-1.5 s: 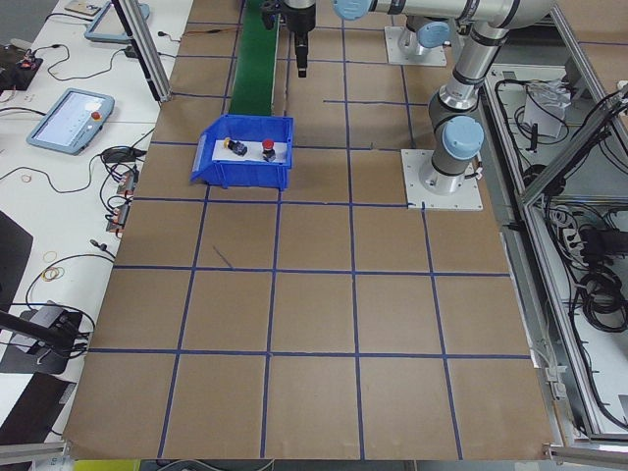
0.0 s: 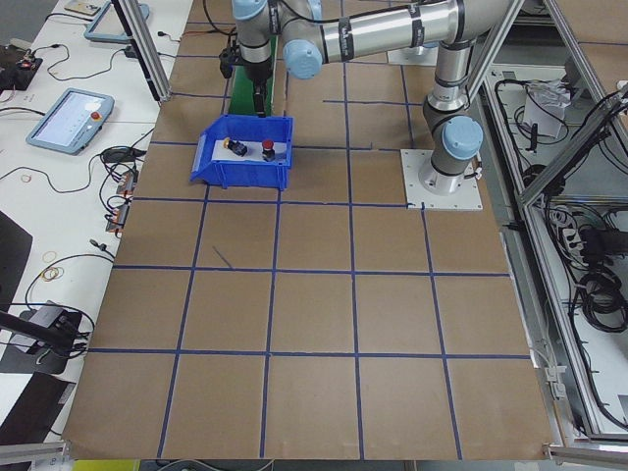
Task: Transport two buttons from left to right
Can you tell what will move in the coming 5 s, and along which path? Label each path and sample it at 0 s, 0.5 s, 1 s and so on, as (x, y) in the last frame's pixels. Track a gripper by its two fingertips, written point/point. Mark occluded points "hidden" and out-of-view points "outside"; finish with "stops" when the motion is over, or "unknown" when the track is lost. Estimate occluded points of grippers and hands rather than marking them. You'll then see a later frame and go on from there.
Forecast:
red push button: (268, 150) (268, 150) (268, 150) (268, 150) (268, 150) (268, 150) (265, 136) (263, 121) (260, 107) (258, 97) (256, 98)
robot's left gripper: (264, 117)/(265, 96) (257, 138)/(260, 117) (262, 148)/(267, 128) (265, 153)/(271, 133) (265, 155)/(270, 136) (264, 155)/(268, 139) (263, 151)/(266, 141) (254, 137)/(256, 129) (257, 110)/(255, 101) (257, 96)/(253, 88) (255, 98)/(251, 90)

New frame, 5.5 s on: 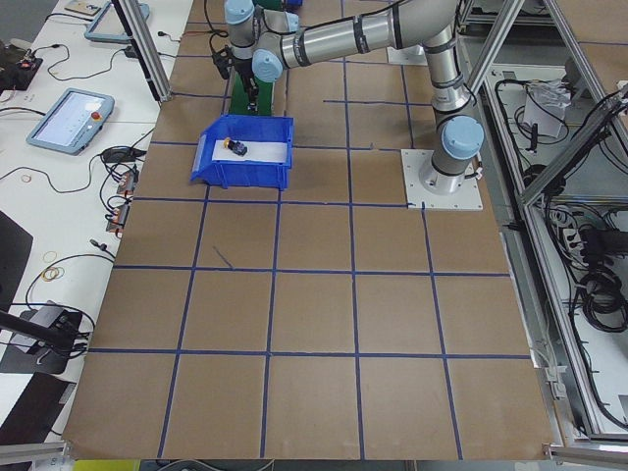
red push button: (253, 101) (253, 101) (253, 100) (253, 97) (253, 94) hidden hidden hidden hidden (254, 80) (255, 78)
robot's left gripper: (252, 101)/(248, 93) (252, 101)/(248, 93) (256, 97)/(247, 80) (249, 90)/(242, 70) (242, 109)/(239, 87) (240, 132)/(244, 110) (243, 147)/(252, 126) (239, 155)/(249, 134) (235, 157)/(245, 136) (231, 157)/(241, 136) (229, 157)/(238, 136)

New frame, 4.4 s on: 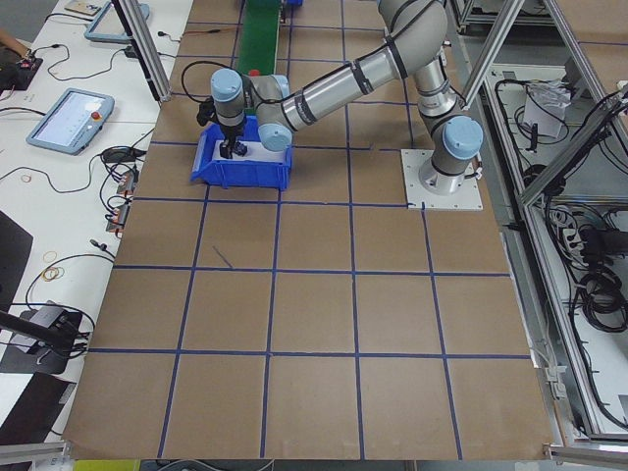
red push button: (254, 80) (255, 78) (255, 76) (255, 74) (255, 71) (255, 69) (256, 67) (256, 65) (256, 63) (256, 61) hidden
yellow push button: (235, 147) (235, 147) (235, 147) (235, 147) (235, 147) (235, 147) (235, 147) (235, 145) (234, 141) (234, 136) (243, 120)
robot's left gripper: (231, 157)/(241, 137) (229, 157)/(238, 136) (228, 154)/(238, 134) (228, 153)/(238, 133) (229, 156)/(238, 135) (231, 157)/(240, 137) (232, 159)/(241, 139) (235, 158)/(242, 141) (235, 155)/(240, 144) (237, 144)/(241, 134) (249, 125)/(251, 115)
robot's right gripper: outside outside outside outside (282, 0)/outside (280, 3)/outside (279, 8)/(259, 5) (278, 10)/(258, 7) stops

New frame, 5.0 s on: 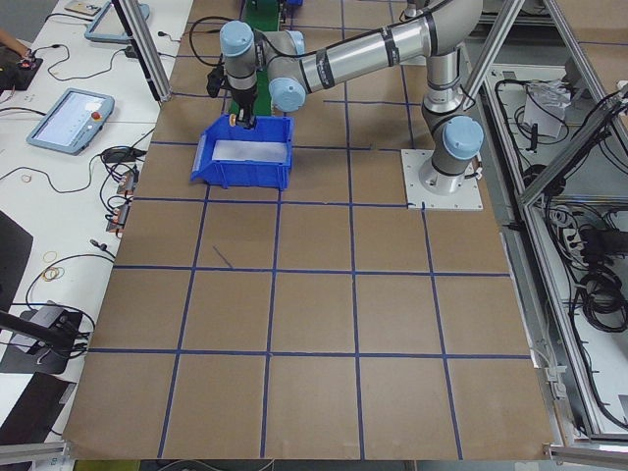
yellow push button: (242, 121) (246, 113) (250, 104) (253, 99) (250, 101) (248, 102) (249, 99) (250, 97) (250, 94) (250, 92) (250, 89)
robot's left gripper: (248, 127)/(251, 117) (254, 104)/(255, 94) (259, 103)/(258, 94) (257, 104)/(257, 95) (253, 109)/(252, 99) (254, 108)/(254, 89) (264, 95)/(264, 75) (288, 92)/(288, 71) (302, 78)/(302, 59) stops

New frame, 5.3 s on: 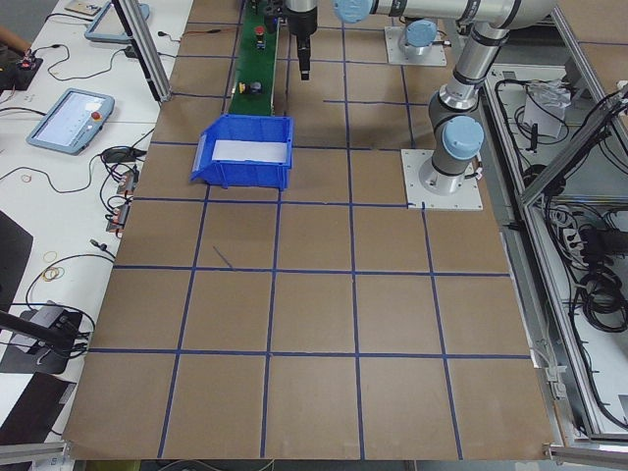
red push button: (260, 37) (260, 35) (260, 33) (261, 31) (261, 29) (261, 27) (261, 25) (262, 23) stops
yellow push button: (250, 87) (251, 85) (251, 82) (251, 80) (251, 78) (252, 76) (252, 73) (253, 71) (253, 68) (254, 66) (254, 63)

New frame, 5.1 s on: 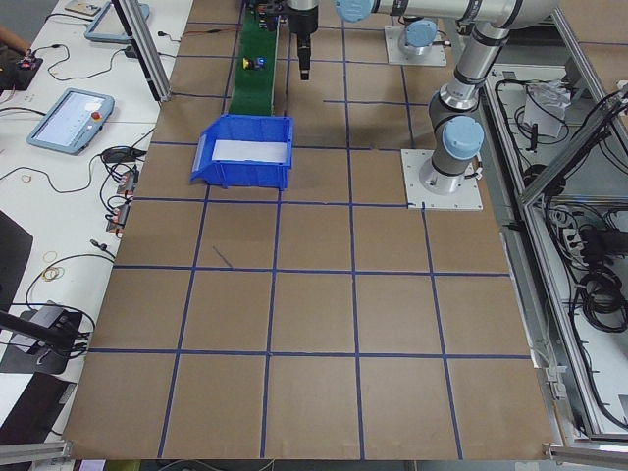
yellow push button: (254, 63) (254, 61) (254, 59) (255, 56) (255, 54) (255, 52) (255, 50) (255, 48) (256, 46) stops
robot's right gripper: (274, 20)/(257, 20) (270, 19)/(262, 19) outside outside outside outside outside outside outside outside outside

